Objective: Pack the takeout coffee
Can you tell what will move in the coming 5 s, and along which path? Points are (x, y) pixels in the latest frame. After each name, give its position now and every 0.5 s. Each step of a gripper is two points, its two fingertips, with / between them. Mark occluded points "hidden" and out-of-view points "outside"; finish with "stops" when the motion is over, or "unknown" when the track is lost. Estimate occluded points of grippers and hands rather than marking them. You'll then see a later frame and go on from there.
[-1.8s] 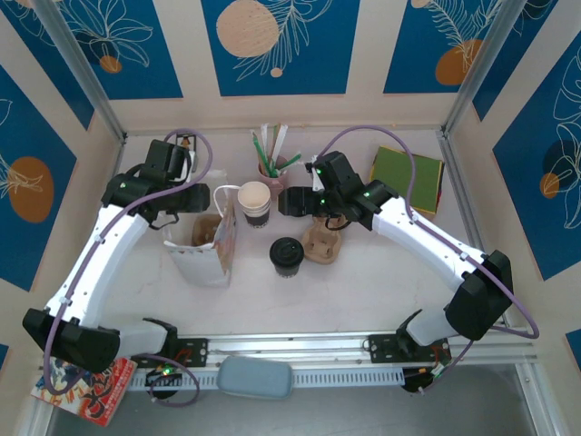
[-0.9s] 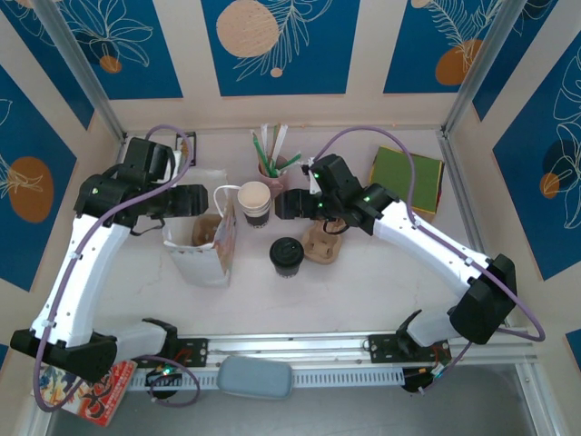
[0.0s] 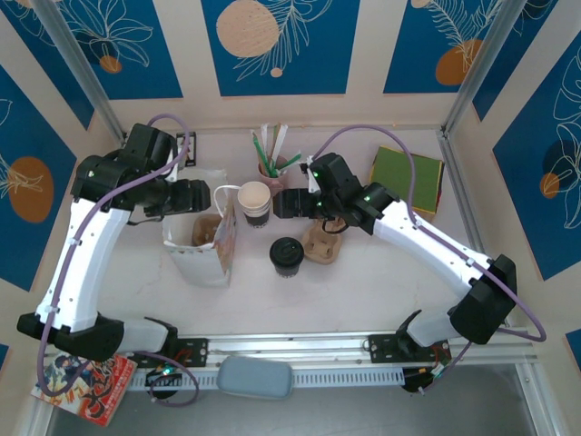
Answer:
robot's left gripper: (174, 205)/(204, 201) (174, 207)/(206, 203) (179, 202)/(218, 199) (222, 195)/(261, 200) (268, 203)/(307, 216) (275, 213)/(312, 227) (275, 239)/(307, 250) (271, 244)/(299, 251) (272, 245)/(297, 252) stops
robot's right gripper: (279, 205)/(310, 203) (276, 200)/(307, 198) (278, 200)/(309, 198) (302, 205)/(334, 206) (333, 214)/(365, 220) (340, 215)/(372, 222) (341, 218)/(372, 223) (339, 223)/(368, 229) stops

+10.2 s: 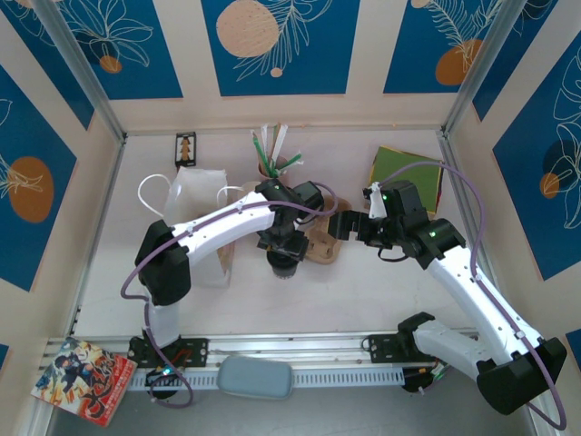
black lidded coffee cup: (283, 258) (283, 245) (272, 234) (253, 224) (239, 210) (225, 209) (214, 214) (202, 213) (193, 213) (189, 215) (189, 218)
robot's left gripper: (273, 249)/(294, 257) (273, 238)/(295, 245) (260, 226)/(283, 233) (236, 217)/(262, 224) (221, 206)/(247, 212) (200, 209)/(226, 213) (188, 217)/(215, 220) (178, 213)/(205, 216) (170, 214)/(198, 215) (169, 215)/(196, 217) (169, 217)/(196, 219)
robot's right gripper: (331, 227)/(359, 232) (331, 225)/(359, 230) (324, 223)/(352, 227) (309, 221)/(336, 223) (301, 225)/(330, 226) (296, 227)/(324, 227) (291, 228)/(320, 227) stops

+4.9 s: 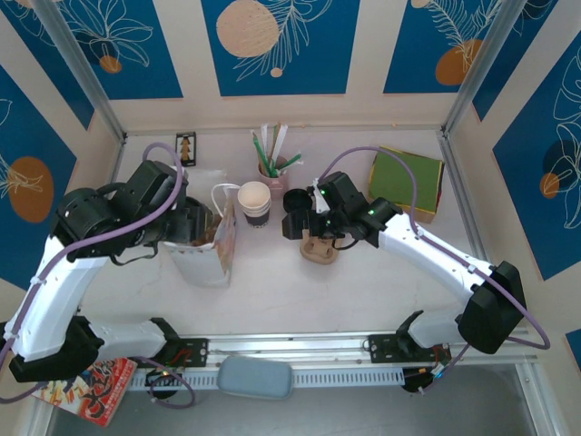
black lidded coffee cup: (189, 217) (191, 220) (194, 223) (196, 225) (194, 225) (193, 226) (196, 227) (198, 230) (199, 233) stops
robot's left gripper: (169, 217)/(196, 219) (172, 214)/(198, 216) (177, 217)/(203, 219) (182, 220)/(207, 221) (179, 222)/(204, 222) (180, 225)/(204, 224) (182, 225)/(206, 224) (185, 230)/(209, 230) (188, 233)/(211, 235) (189, 238)/(212, 240) (189, 241)/(211, 242)
robot's right gripper: (287, 229)/(317, 227) (286, 229)/(316, 227) (287, 228)/(317, 226) (293, 221)/(321, 219) (283, 209)/(311, 208) (274, 206)/(300, 203) (279, 209)/(305, 205) stops

